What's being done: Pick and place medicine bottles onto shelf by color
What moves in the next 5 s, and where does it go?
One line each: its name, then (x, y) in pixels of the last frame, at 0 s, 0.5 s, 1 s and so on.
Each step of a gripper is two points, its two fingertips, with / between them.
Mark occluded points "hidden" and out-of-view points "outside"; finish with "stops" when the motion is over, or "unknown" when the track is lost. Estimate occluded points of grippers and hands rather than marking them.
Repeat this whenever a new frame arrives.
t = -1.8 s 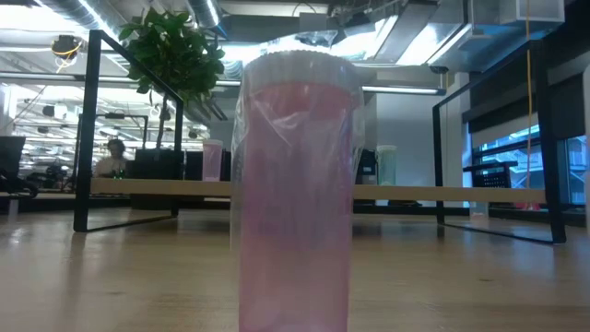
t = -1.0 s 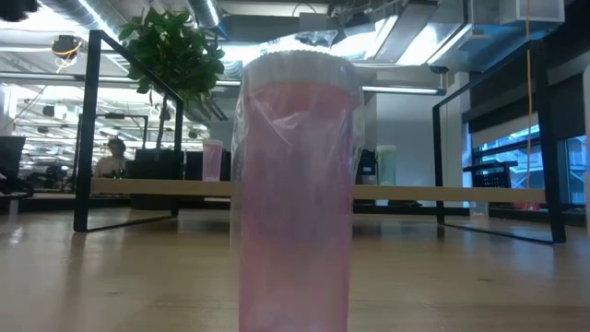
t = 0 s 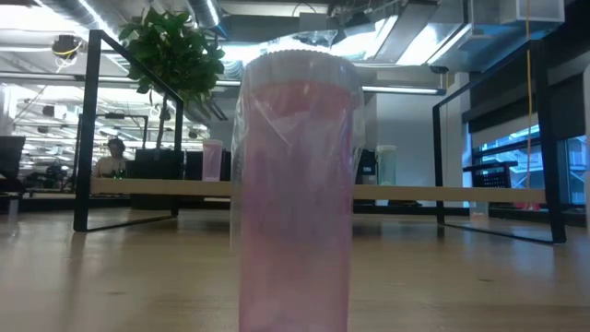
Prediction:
robot's left gripper: outside outside (251, 1)/outside (257, 5)/outside (275, 20)/(270, 5) (308, 78)/(304, 70) (323, 123)/(320, 120) (340, 130)/(337, 129) (339, 141)/(337, 141) (339, 152)/(336, 154) (340, 151)/(338, 153)

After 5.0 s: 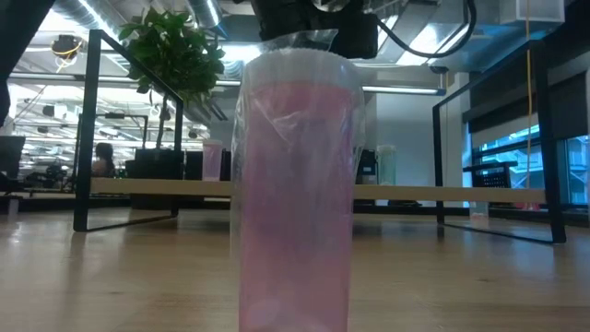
robot's left gripper: (340, 151)/(338, 153) (341, 151)/(338, 153) (353, 144)/(350, 148) (349, 112)/(345, 111) (292, 97)/(282, 99) (294, 146)/(282, 148) (313, 161)/(304, 160) (311, 162)/(304, 160) (328, 151)/(314, 147) (347, 149)/(338, 142) (343, 150)/(339, 149)

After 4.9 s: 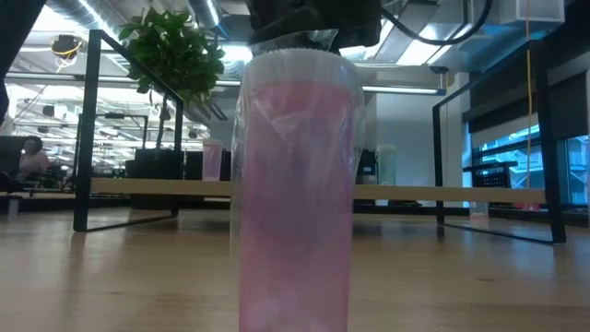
robot's left gripper: (344, 150)/(339, 148) (321, 158)/(314, 157) (263, 127)/(249, 122) (179, 63)/(138, 31) (87, 23)/outside (69, 15)/outside (77, 16)/outside (46, 11)/outside outside outside outside

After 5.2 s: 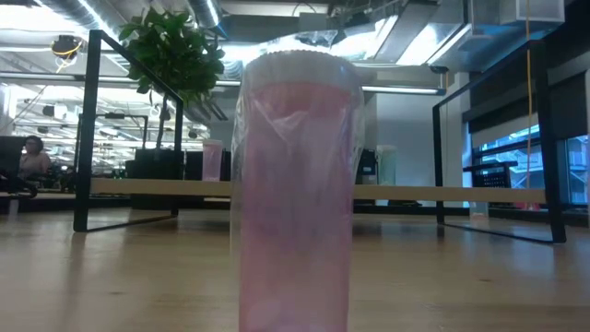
pink bottle in plastic wrap: (297, 197) (297, 197) (297, 197) (297, 197) (297, 197) (297, 197) (297, 197) (293, 198) (289, 198) (253, 179) (209, 158)
robot's right gripper: outside outside outside outside/(269, 51) outside/(258, 72) outside/(246, 68) (324, 76)/(256, 126) (279, 197)/(238, 188) (262, 187)/(232, 183) (205, 155)/(201, 162) (162, 141)/(175, 150)

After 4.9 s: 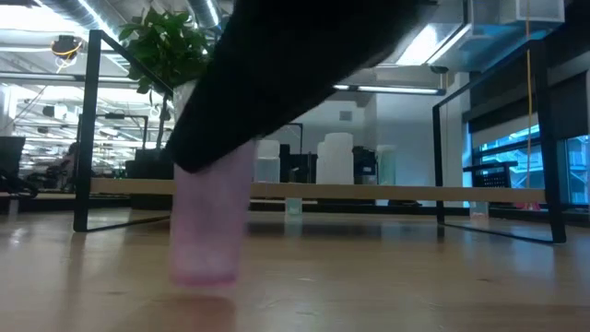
pink bottle in plastic wrap: (213, 180) (192, 73) (188, 81) (189, 118) (193, 140) (195, 152) (192, 153) (195, 154) stops
robot's right gripper: (174, 160)/(183, 166) (162, 44)/(173, 62) (184, 79)/(191, 86) (175, 111)/(182, 115) (181, 137)/(188, 139) (184, 149)/(191, 150) (179, 147)/(186, 149) (183, 150)/(190, 151) (185, 151)/(193, 153) (186, 155)/(196, 157) (182, 153)/(196, 156)

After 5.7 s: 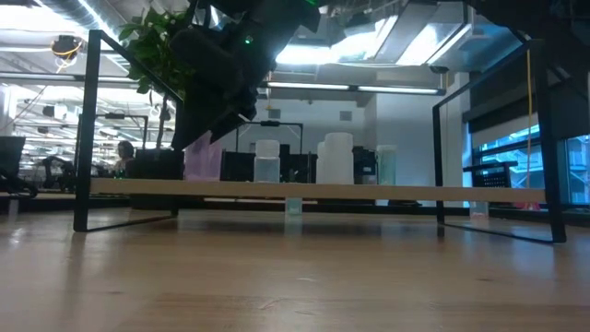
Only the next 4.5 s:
robot's right gripper: (177, 148)/(192, 151) (168, 120)/(183, 126) (176, 60)/(185, 72) outside/(203, 2) outside outside outside outside stops

